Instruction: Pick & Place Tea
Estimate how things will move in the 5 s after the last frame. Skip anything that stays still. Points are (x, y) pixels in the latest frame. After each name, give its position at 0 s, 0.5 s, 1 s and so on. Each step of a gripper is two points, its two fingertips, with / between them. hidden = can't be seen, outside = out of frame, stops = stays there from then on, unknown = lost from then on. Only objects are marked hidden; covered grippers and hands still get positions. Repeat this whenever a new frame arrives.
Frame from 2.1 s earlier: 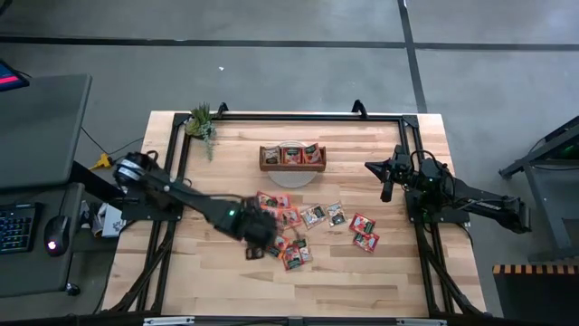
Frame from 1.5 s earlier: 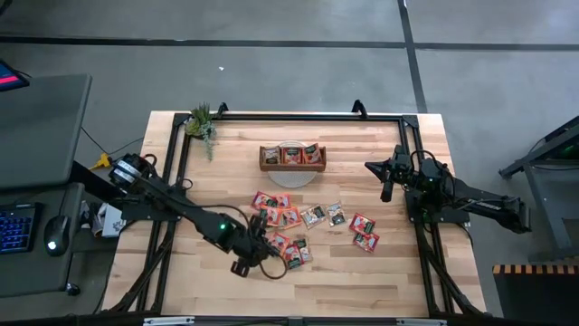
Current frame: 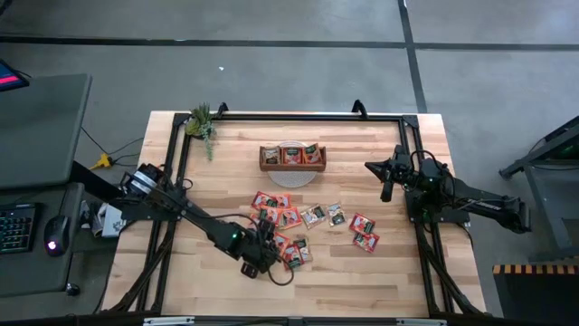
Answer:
orange tea packet: (278, 245) (278, 245) (277, 244) (274, 240) (271, 239) hidden hidden (297, 162) (297, 160) hidden (303, 160)
robot's left gripper: (275, 242)/(270, 256) (276, 247)/(273, 256) (274, 252)/(274, 252) (269, 242)/(269, 242) (271, 234)/(271, 234) (285, 217)/(285, 217) (299, 175)/(299, 175) (315, 146)/(315, 146) (308, 148)/(308, 148) (302, 168)/(301, 171) (302, 168)/(303, 185)

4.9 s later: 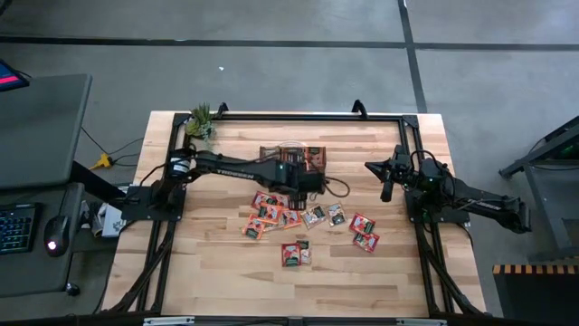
robot's left gripper: (303, 171)/(304, 186) (300, 163)/(304, 181) (296, 163)/(300, 181) (297, 158)/(301, 174) (296, 164)/(297, 166) (295, 158)/(295, 158) (306, 149)/(306, 149) stops

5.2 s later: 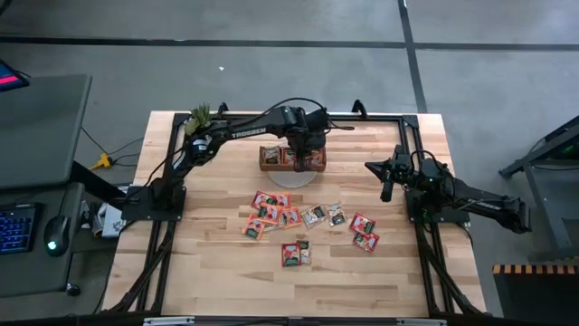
robot's left gripper: (307, 155)/(307, 155) (309, 159)/(309, 159) (312, 154)/(312, 156) (309, 146)/(310, 156) (302, 151)/(303, 161) (296, 165)/(298, 176) (280, 178)/(283, 189) (264, 187)/(269, 196) (255, 193)/(261, 201) (257, 187)/(261, 197) (258, 188)/(257, 199)

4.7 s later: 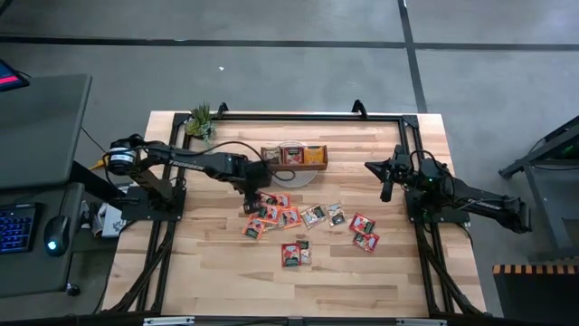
red tea packet: (264, 201) (264, 201) (264, 201) (266, 202) (271, 202) (271, 201) (272, 191) (282, 167) (289, 149) (289, 140) (289, 131)
robot's left gripper: (258, 189)/(260, 200) (257, 187)/(255, 198) (260, 188)/(257, 198) (262, 191)/(259, 202) (264, 199)/(262, 206) (263, 202)/(263, 202) (259, 189)/(259, 189) (276, 168)/(276, 168) (282, 146)/(282, 146) (282, 138)/(282, 138) (280, 133)/(280, 133)
robot's right gripper: (365, 164)/(365, 164) (365, 164)/(365, 164) (365, 164)/(365, 164) (365, 164)/(365, 164) (365, 164)/(365, 164) (365, 164)/(365, 164) (365, 164)/(365, 164) (365, 164)/(365, 164) (365, 164)/(365, 164) (368, 156)/(368, 156) (367, 152)/(367, 151)

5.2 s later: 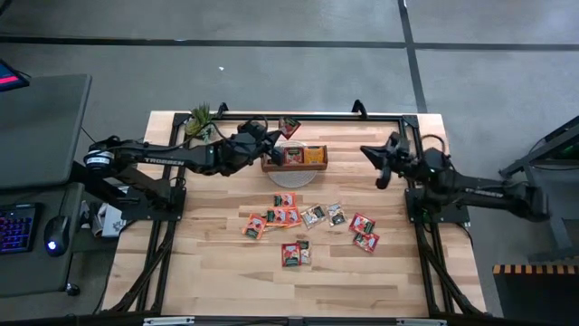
red tea packet: (289, 127) (296, 133) (298, 136) (298, 136) (298, 136) (298, 136) (297, 137) (296, 142) (295, 146) (294, 151) (294, 154)
robot's left gripper: (281, 131)/(281, 131) (288, 138)/(288, 138) (290, 139)/(290, 139) (290, 138)/(290, 138) (290, 138)/(290, 138) (290, 139)/(290, 139) (289, 145)/(293, 151) (266, 140)/(273, 154) stops
robot's right gripper: (359, 147)/(359, 147) (319, 139)/(322, 130) (301, 142)/(306, 131) (302, 138)/(305, 130) (302, 138)/(304, 134) (304, 134)/(304, 134) (305, 134)/(305, 134) (310, 136)/(310, 136) (299, 134)/(299, 134) (296, 145)/(296, 145) (296, 150)/(296, 150)

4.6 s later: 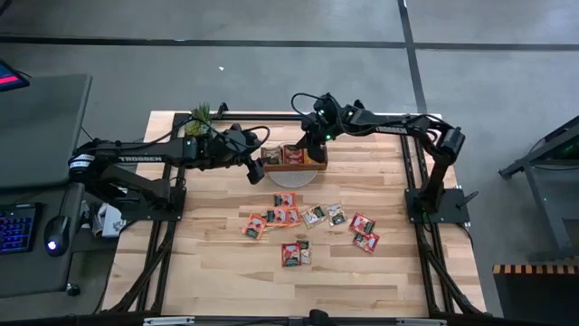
robot's left gripper: (264, 143)/(271, 157) (263, 143)/(271, 157) (263, 143)/(271, 157) (263, 143)/(270, 157) (259, 150)/(267, 162) (254, 170)/(261, 180) (257, 196)/(261, 205) (268, 213)/(268, 213) (272, 227)/(272, 227) stops
robot's right gripper: (295, 147)/(295, 146) (296, 150)/(296, 150) (295, 150)/(296, 148) (295, 147)/(296, 140) (298, 151)/(298, 143) (305, 185)/(303, 176) (300, 197)/(299, 189) (296, 193)/(296, 185) (295, 194)/(296, 187) (293, 200)/(294, 193) (291, 201)/(292, 194)

